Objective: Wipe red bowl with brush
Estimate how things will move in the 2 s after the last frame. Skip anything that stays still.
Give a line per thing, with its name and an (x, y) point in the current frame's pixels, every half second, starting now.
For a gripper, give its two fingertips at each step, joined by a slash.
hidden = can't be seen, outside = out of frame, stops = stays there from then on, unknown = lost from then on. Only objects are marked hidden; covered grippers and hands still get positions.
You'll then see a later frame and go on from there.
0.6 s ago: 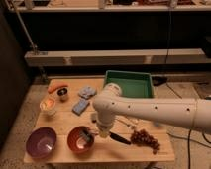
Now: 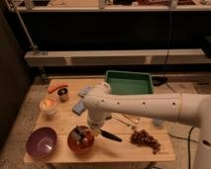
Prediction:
brush with black handle: (96, 134) (91, 142) (102, 145) (101, 141) (101, 136)
robot's right gripper: (95, 130)/(95, 132) (91, 138)/(91, 139) (100, 140)/(100, 142) (107, 137)/(107, 138) (102, 131)/(101, 132)

